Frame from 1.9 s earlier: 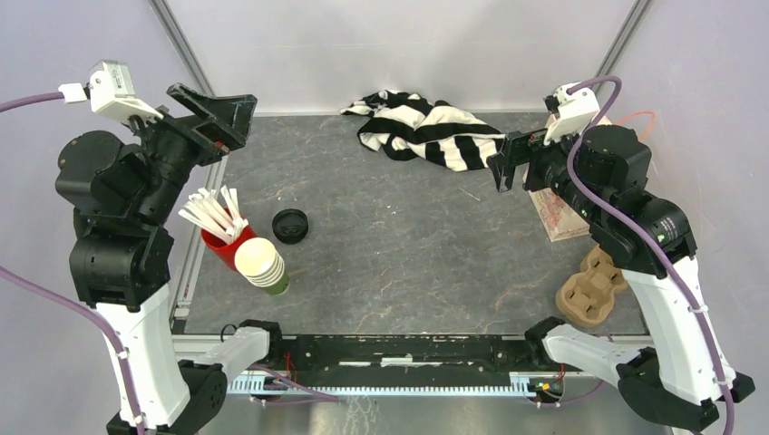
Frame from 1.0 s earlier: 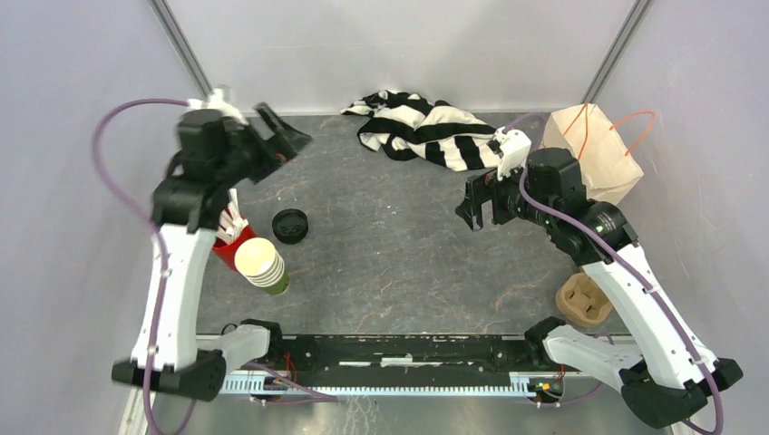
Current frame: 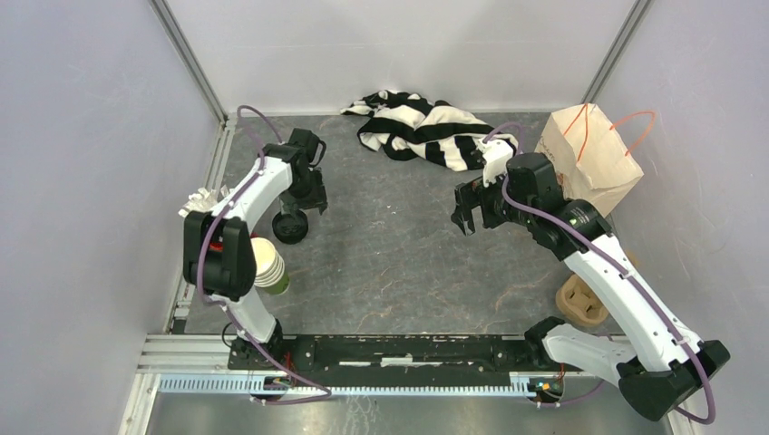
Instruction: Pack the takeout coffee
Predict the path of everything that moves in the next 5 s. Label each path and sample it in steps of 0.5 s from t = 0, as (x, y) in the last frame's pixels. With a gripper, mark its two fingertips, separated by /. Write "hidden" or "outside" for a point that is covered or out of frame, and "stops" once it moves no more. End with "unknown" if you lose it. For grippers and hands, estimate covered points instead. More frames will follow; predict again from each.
green paper cup: (260, 262) (260, 262) (260, 262) (257, 258) (255, 253) (255, 244) (255, 224) (294, 200) (404, 234) (430, 236) (444, 253)
stack of paper cups: (264, 268) (264, 268) (264, 268) (268, 264) (271, 260) (274, 259) stops
robot's left gripper: (297, 217)/(319, 213) (262, 227)/(284, 214) (262, 243)/(271, 237) (264, 244)/(264, 244) (262, 238)/(262, 238) (263, 224)/(263, 224) (262, 207)/(262, 207) (296, 186)/(296, 186) (417, 225)/(417, 225) (453, 237)/(453, 237) (463, 265)/(463, 266)
robot's right gripper: (453, 216)/(484, 200) (452, 222)/(483, 206) (452, 222)/(484, 205) (453, 226)/(484, 210) (450, 228)/(481, 212) (450, 229)/(480, 214) (448, 230)/(477, 215) (446, 228)/(475, 213) (491, 192)/(532, 183) (539, 172)/(589, 173) (543, 169)/(594, 166)

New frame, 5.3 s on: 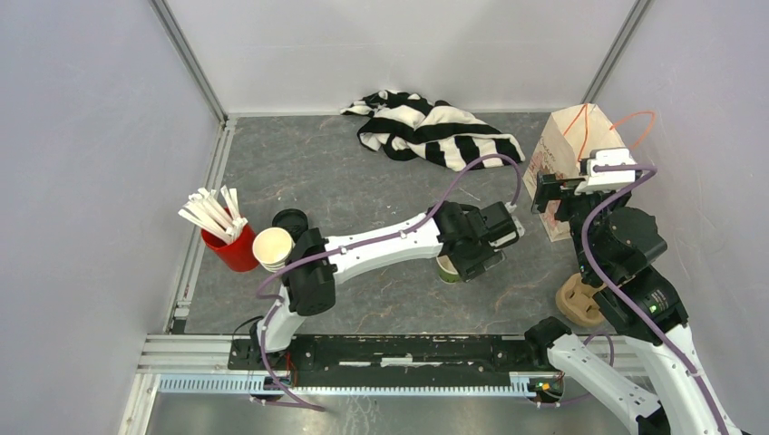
black cup lid: (290, 225) (290, 225) (290, 225) (290, 225) (290, 225) (289, 224) (288, 220) (292, 203) (355, 188) (410, 179) (418, 189)
robot's left gripper: (454, 251)/(468, 273) (344, 190)/(374, 192) (306, 207)/(328, 203) (302, 214)/(313, 213) (301, 222)/(308, 221) (304, 226)/(305, 225) (304, 216)/(304, 216) (306, 197)/(306, 197) (354, 147)/(354, 147) (406, 170)/(406, 170) (415, 182)/(415, 182)
robot's right gripper: (538, 170)/(590, 165) (542, 171)/(594, 166) (535, 172)/(585, 165) (527, 172)/(577, 164) (527, 172)/(576, 164) (526, 172)/(575, 164) (525, 172)/(574, 164) (524, 173)/(572, 164) (486, 178)/(527, 166) (425, 192)/(444, 185) (422, 194)/(434, 192)

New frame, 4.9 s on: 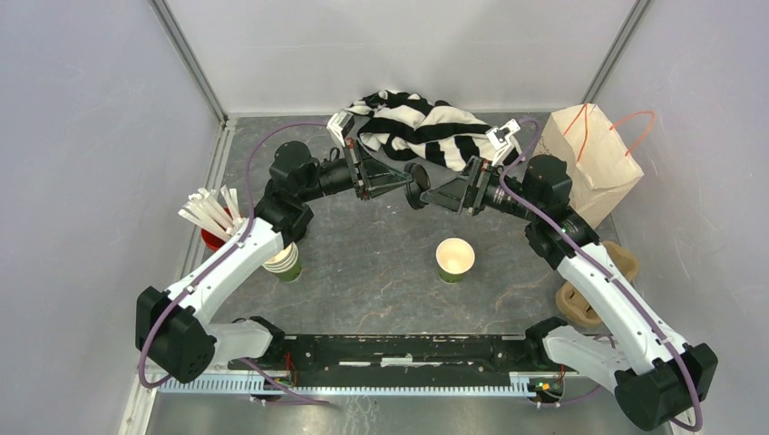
black cup lid: (416, 186) (422, 194) (424, 196) (424, 197) (424, 197) (431, 202) (451, 224) (454, 248) (455, 252) stops
robot's left gripper: (411, 178)/(411, 178) (419, 186)/(419, 186) (421, 188)/(421, 188) (421, 189)/(421, 189) (421, 190)/(421, 190) (416, 200)/(419, 192) (385, 204)/(398, 193) (382, 212)/(397, 204) stops
robot's right gripper: (423, 195)/(436, 193) (422, 194)/(434, 191) (422, 192)/(434, 189) (423, 193)/(434, 191) (423, 194)/(434, 191) (425, 196)/(438, 194) (446, 221)/(471, 216) (437, 250)/(464, 235) stops

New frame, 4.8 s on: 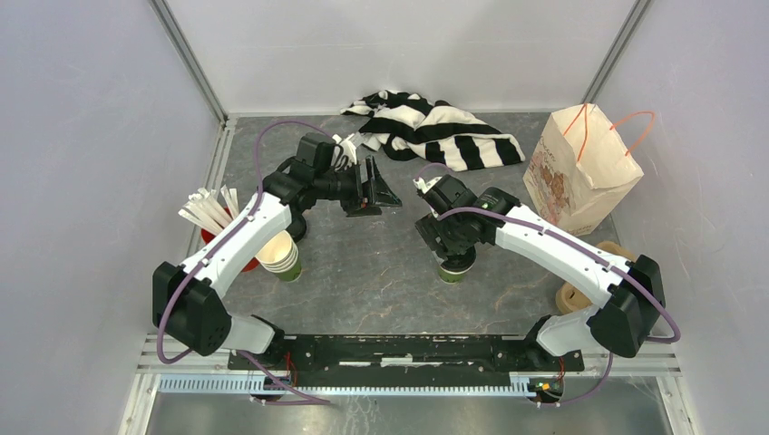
green paper cup: (454, 261) (454, 261) (454, 261) (455, 262) (455, 262) (455, 262) (454, 263) (441, 266) (435, 268) stops
black cup lid: (457, 255) (457, 256) (455, 256) (456, 256) (457, 256) (457, 256) (454, 257) (441, 260) (435, 263) stops
robot's left gripper: (382, 211)/(400, 204) (382, 210)/(400, 203) (382, 211)/(400, 204) (384, 215)/(403, 207) (423, 237)/(437, 229) (435, 251)/(448, 243) (435, 260)/(443, 256) (420, 264)/(425, 261) (415, 265)/(421, 262) (408, 260)/(424, 251) (418, 262)/(430, 258)
robot's right gripper: (440, 256)/(467, 238) (440, 257)/(467, 240) (439, 259)/(467, 242) (435, 247)/(467, 229) (477, 236)/(498, 236) (469, 244)/(482, 245) (466, 254)/(474, 255) (454, 255)/(459, 257) (452, 261)/(457, 262) (445, 251)/(455, 250) (441, 255)/(448, 254)

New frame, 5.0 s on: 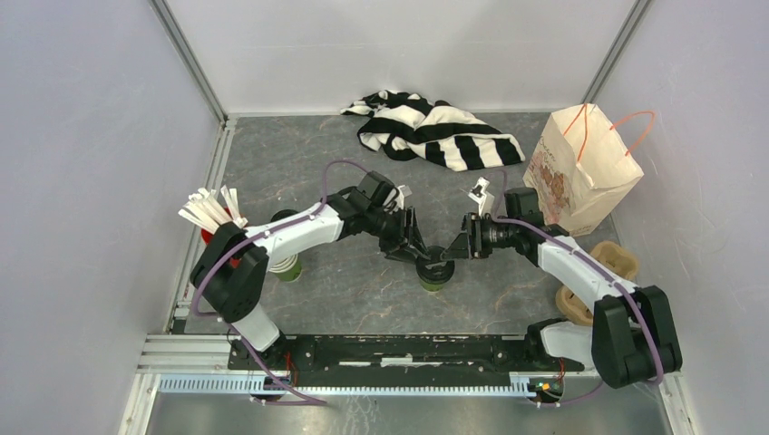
robot's right gripper: (441, 256)/(448, 255) (444, 241)/(460, 239) (450, 261)/(462, 263) (453, 257)/(461, 259) (454, 264)/(460, 265) stops

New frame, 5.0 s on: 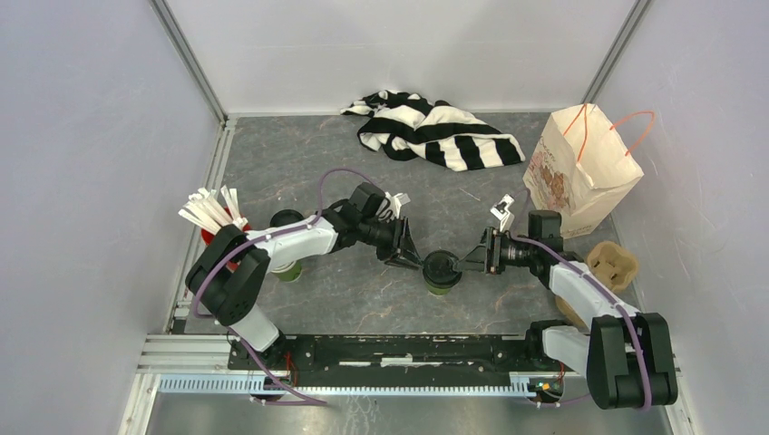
robot's left gripper: (418, 267)/(422, 266) (405, 268)/(419, 264) (427, 262)/(436, 260) (420, 271)/(437, 268) (424, 268)/(436, 265) (423, 269)/(433, 266) (413, 267)/(428, 263) (418, 257)/(433, 251) (422, 259)/(431, 256) (424, 261)/(430, 260) (423, 263)/(427, 261)
robot's right gripper: (454, 267)/(461, 267) (453, 262)/(464, 263) (449, 261)/(455, 261) (452, 246)/(465, 247) (454, 274)/(466, 277) (454, 278)/(461, 279) (455, 269)/(463, 270) (461, 256)/(474, 258) (464, 265)/(472, 270) (459, 269)/(465, 272) (458, 270)/(462, 271)

